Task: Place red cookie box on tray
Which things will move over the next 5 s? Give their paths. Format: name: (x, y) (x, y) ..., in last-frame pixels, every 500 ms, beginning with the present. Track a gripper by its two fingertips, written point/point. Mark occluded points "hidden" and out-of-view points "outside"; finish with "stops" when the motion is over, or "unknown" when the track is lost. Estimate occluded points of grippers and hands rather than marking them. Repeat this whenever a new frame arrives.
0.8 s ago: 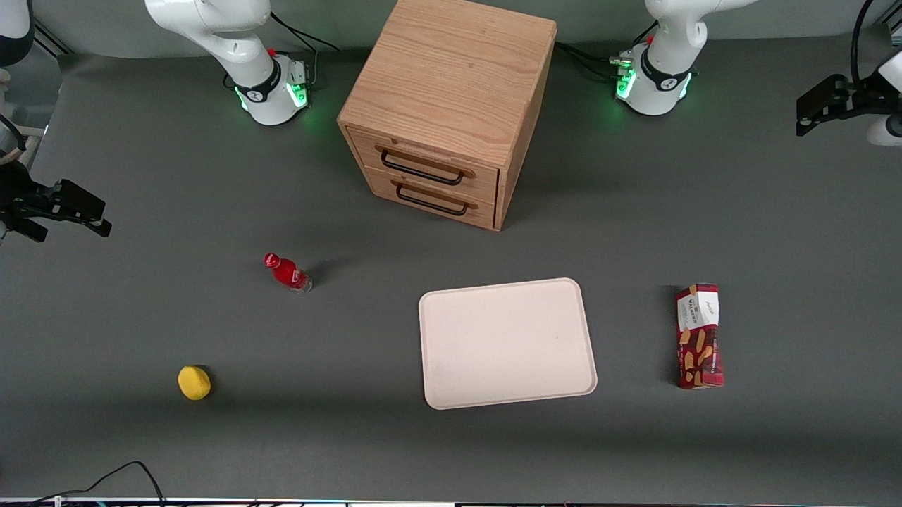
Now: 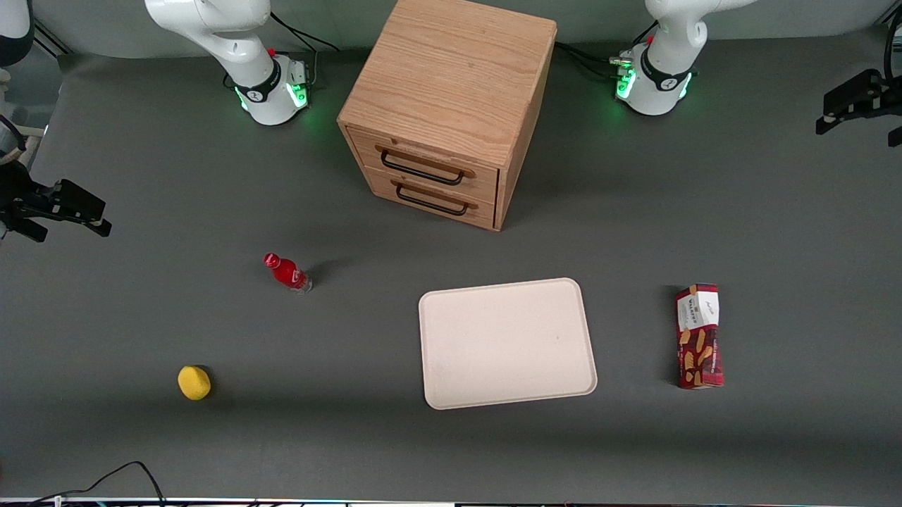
red cookie box: (699, 337) (699, 337) (699, 337) (699, 337) (698, 336) (683, 321) (668, 307) (593, 316) (572, 329) stops
gripper: (818, 130)/(885, 141) (783, 231)/(842, 244) (723, 322)/(772, 333) (693, 344)/(736, 355) (700, 347)/(719, 351) (710, 346)/(714, 346) (666, 319)/(670, 319) (591, 327)/(594, 327) (576, 344)/(579, 343) (568, 344)/(577, 343) (580, 339)/(624, 334)

